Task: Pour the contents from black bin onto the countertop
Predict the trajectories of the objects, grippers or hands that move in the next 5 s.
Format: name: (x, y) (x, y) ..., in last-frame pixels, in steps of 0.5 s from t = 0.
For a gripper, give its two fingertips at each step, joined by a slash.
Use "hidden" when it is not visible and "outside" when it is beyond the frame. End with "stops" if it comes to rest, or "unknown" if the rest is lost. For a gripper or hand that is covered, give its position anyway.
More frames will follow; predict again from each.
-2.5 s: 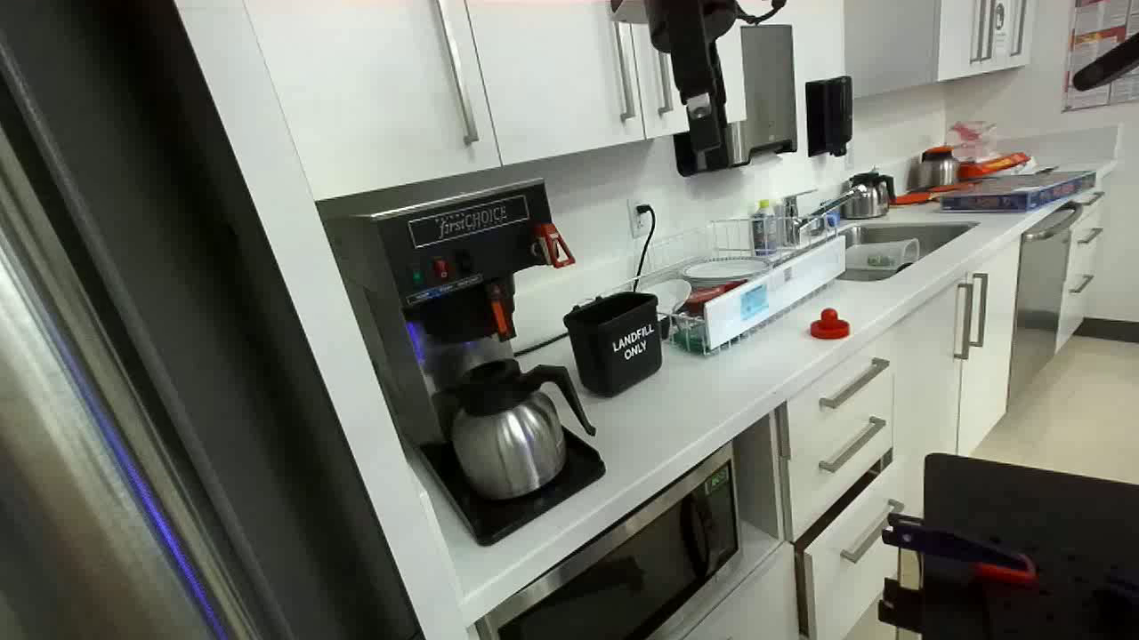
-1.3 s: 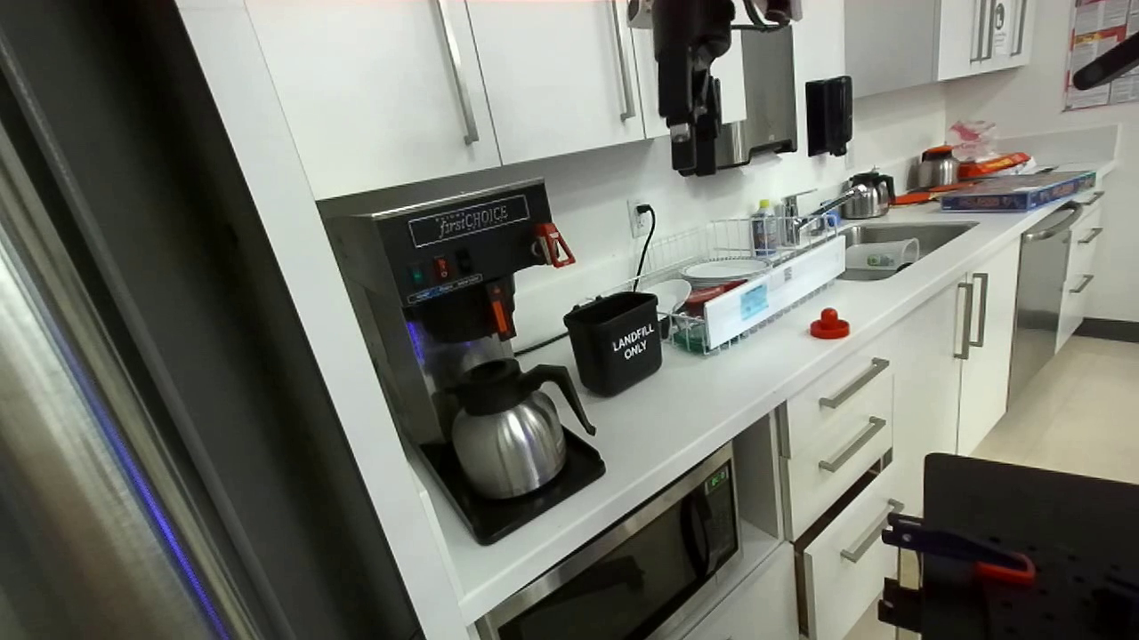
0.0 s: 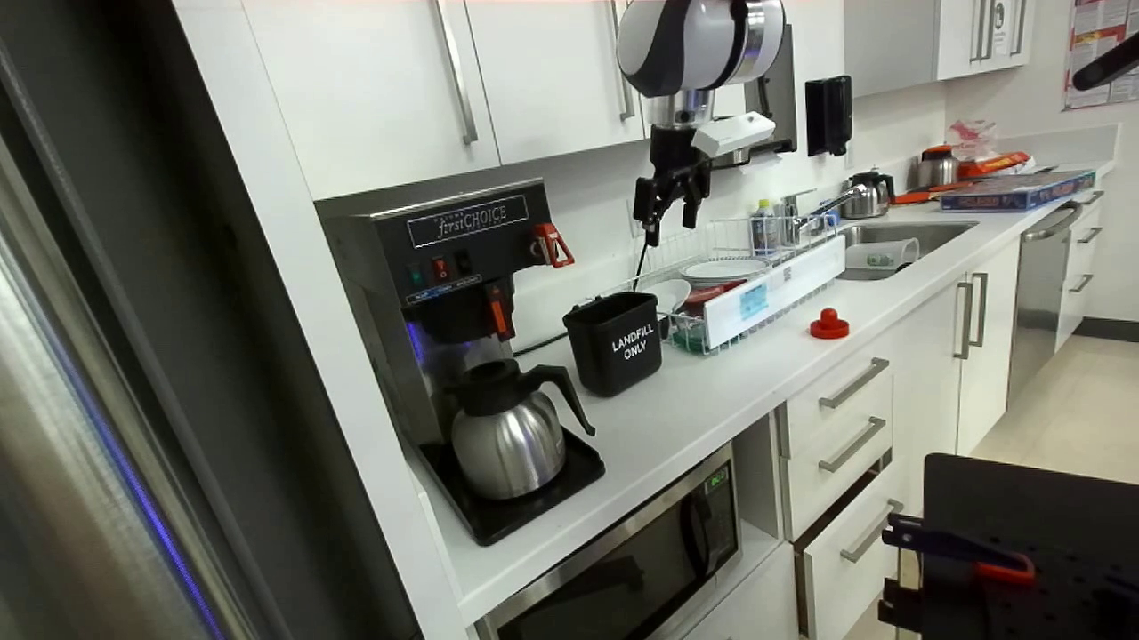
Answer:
black landfill bin: (614, 343) (614, 343) (614, 343) (614, 343) (614, 343) (614, 343) (611, 340) (605, 335) (616, 311) (622, 308) (644, 320)
gripper: (687, 227)/(654, 244) (683, 240)/(641, 253) (681, 261)/(639, 271) (673, 267)/(634, 278) (664, 281)/(625, 290) (662, 292)/(625, 301) (651, 307)/(637, 311) (645, 306)/(642, 307) (654, 283)/(651, 284) (664, 275)/(661, 276) (689, 283)/(687, 284)

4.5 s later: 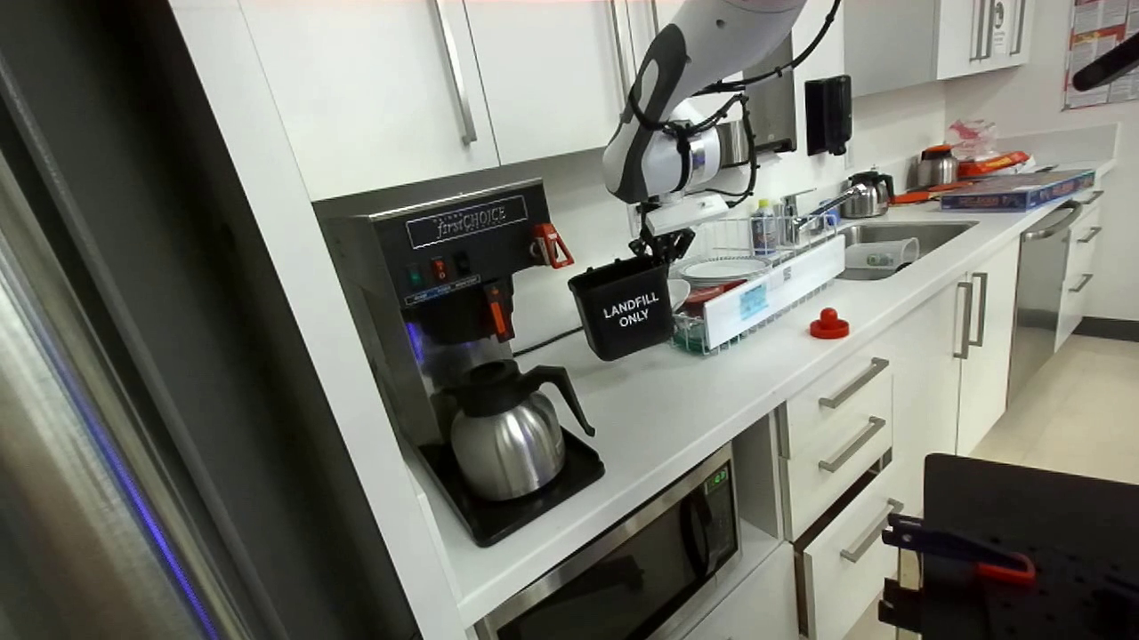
black landfill bin: (623, 308) (647, 322) (684, 342) (714, 341) (743, 315) (752, 297) (745, 290) (744, 285) (743, 282) (742, 280) (738, 256)
gripper: (664, 275)/(662, 276) (692, 285)/(689, 285) (746, 307)/(743, 308) (757, 307)/(754, 308) (792, 270)/(789, 272) (786, 239)/(784, 241) (769, 228)/(767, 230) (759, 234)/(758, 238) (755, 227)/(754, 230) (741, 225)/(740, 228) (737, 205)/(737, 208)

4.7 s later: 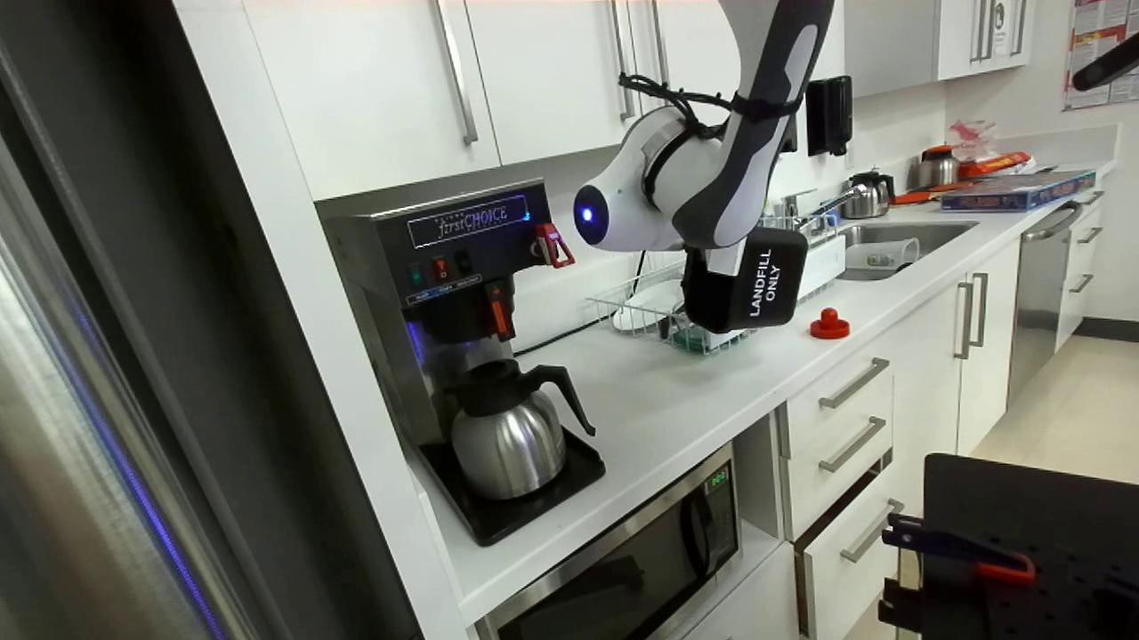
black landfill bin: (742, 279) (736, 245) (727, 225) (717, 209) (710, 204) (720, 209) (729, 213) (735, 221) (723, 241) (707, 260) (674, 274)
gripper: (741, 224)/(740, 227) (728, 195)/(728, 198) (708, 194)/(709, 197) (695, 185)/(695, 188) (684, 185)/(685, 188) (698, 187)/(699, 190) (724, 177)/(724, 180) (729, 177)/(729, 180) (733, 194)/(732, 198) (722, 207)/(720, 210) (698, 223)/(696, 226)

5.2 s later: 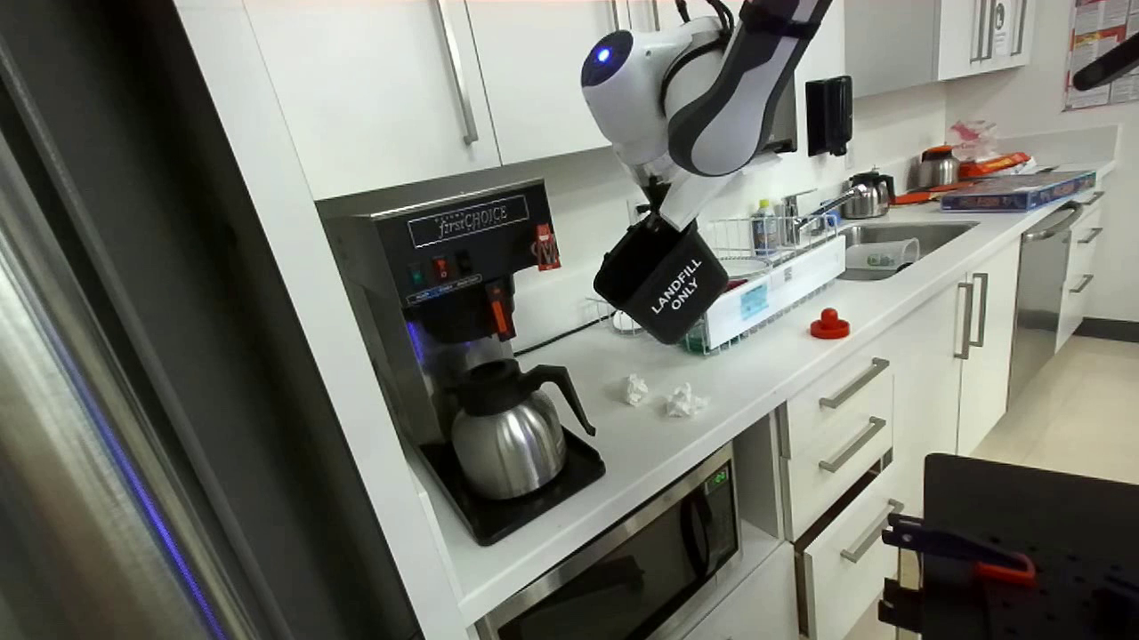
black landfill bin: (660, 279) (661, 284) (636, 301) (599, 306) (593, 313) (587, 323) (585, 333) stops
gripper: (690, 228)/(688, 230) (692, 232)/(690, 235) (674, 257)/(672, 259) (642, 268)/(640, 270) (641, 273)/(638, 274) (625, 297)/(623, 298) (625, 305)/(622, 306) (629, 306)/(620, 309) (638, 294)/(607, 305) (630, 270)/(593, 282) (639, 250)/(601, 262)

